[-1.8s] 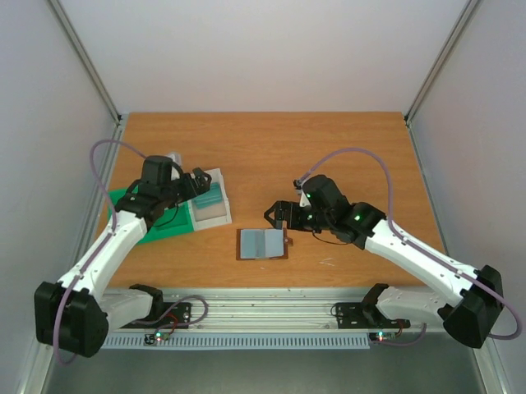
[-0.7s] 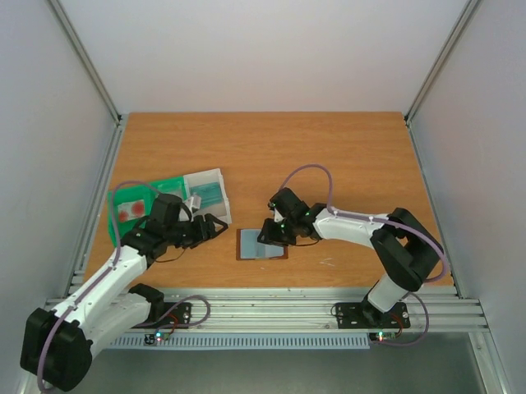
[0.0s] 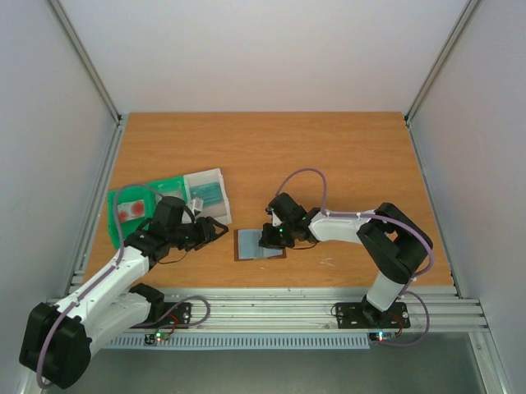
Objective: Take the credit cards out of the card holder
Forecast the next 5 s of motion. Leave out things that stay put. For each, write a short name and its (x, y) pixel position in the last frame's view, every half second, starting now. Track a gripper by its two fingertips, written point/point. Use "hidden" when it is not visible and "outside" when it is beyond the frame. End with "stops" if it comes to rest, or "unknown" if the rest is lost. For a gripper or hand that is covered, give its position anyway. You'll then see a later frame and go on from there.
robot's left gripper: (219, 234)/(228, 230) (220, 235)/(229, 230) (221, 238)/(230, 232) (223, 238)/(232, 232) (227, 236)/(235, 230) (238, 245)/(243, 241) (245, 240)/(245, 240) (255, 236)/(256, 236) (264, 238)/(268, 236) (268, 236)/(272, 233) (263, 232)/(270, 228)
robot's right gripper: (259, 242)/(260, 242) (257, 244)/(259, 243) (254, 243)/(256, 242) (254, 243)/(255, 243) (254, 243)/(254, 243) (254, 243)/(254, 243) (254, 243)/(255, 243) (260, 240)/(266, 238) (271, 231)/(280, 228) stops

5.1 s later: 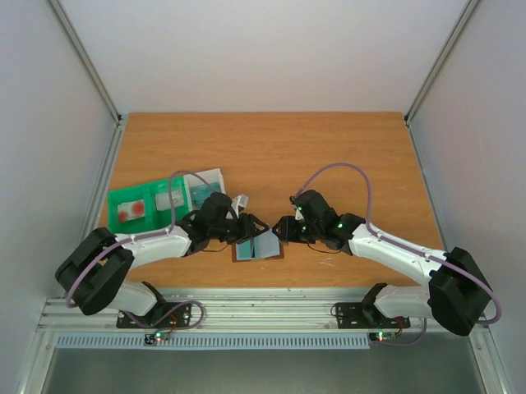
robot's left gripper: (261, 232)/(269, 229) (246, 236)/(249, 236) (241, 248)/(241, 248) (242, 248)/(242, 248) (240, 252)/(240, 252) stops
robot's right gripper: (272, 230)/(281, 227) (263, 236)/(267, 234) (254, 247)/(258, 245) (255, 247)/(258, 245) (253, 247)/(255, 246) (253, 247)/(255, 246) (256, 245)/(256, 245) (258, 243)/(259, 243) (258, 243)/(258, 243) (257, 246)/(257, 246) (259, 247)/(259, 247)

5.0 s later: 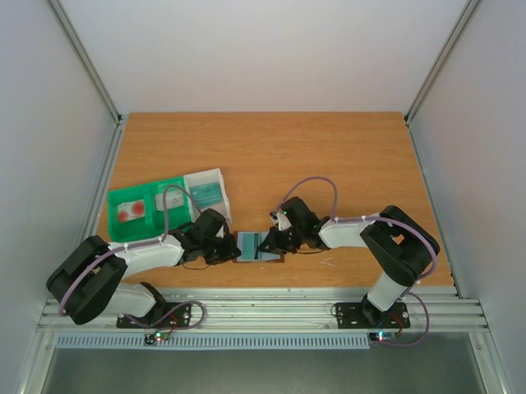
teal credit card: (251, 246) (254, 245) (259, 245) (265, 245) (270, 243) (270, 236) (267, 225) (269, 222) (264, 216) stops
robot's left gripper: (240, 253)/(241, 253) (240, 253)/(241, 253) (240, 253)/(241, 253) (239, 250)/(242, 249) (242, 233)/(248, 233) (246, 231)/(251, 232) (249, 227)/(255, 233) (252, 224)/(258, 239) (255, 226)/(260, 239) (252, 220)/(257, 232) (250, 220)/(256, 231)
robot's right gripper: (259, 247)/(259, 247) (262, 245)/(262, 245) (267, 243)/(267, 243) (273, 244)/(273, 244) (276, 240)/(276, 240) (275, 236)/(275, 236) (274, 224)/(274, 224) (275, 220)/(275, 220) (269, 215)/(269, 215) stops

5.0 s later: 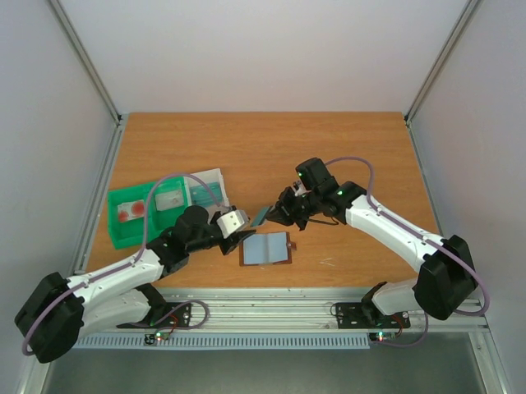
teal credit card: (261, 216) (255, 210) (248, 203) (240, 197) (217, 191) (202, 186) (206, 191) stops
robot's left gripper: (251, 221)/(256, 231) (254, 227)/(254, 227) (252, 226)/(252, 226) (230, 203)/(230, 203) (205, 196)/(205, 196) (201, 190)/(201, 190) (204, 193)/(204, 193) (205, 191)/(205, 191) (205, 189)/(206, 188) (202, 188)/(206, 186) (197, 185)/(203, 183)
robot's right gripper: (266, 215)/(266, 215) (264, 214)/(265, 215) (259, 212)/(271, 217) (264, 212)/(284, 212) (266, 215)/(287, 214) (268, 217)/(289, 216) (269, 217)/(291, 216) stops

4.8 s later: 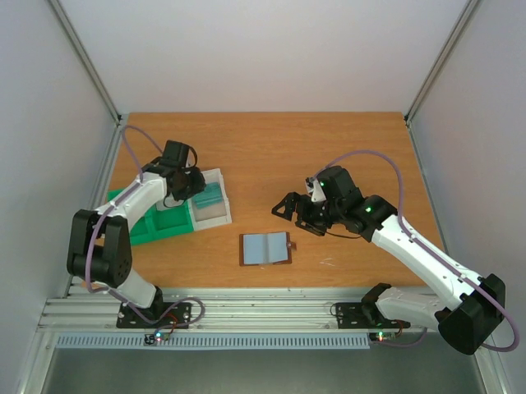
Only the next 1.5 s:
robot's left gripper: (199, 188)/(204, 186) (183, 180)/(210, 172) (174, 178)/(203, 175) (173, 195)/(198, 198)
robot's right gripper: (272, 216)/(294, 215) (277, 214)/(302, 210) (286, 197)/(314, 189) (296, 196)/(325, 188)

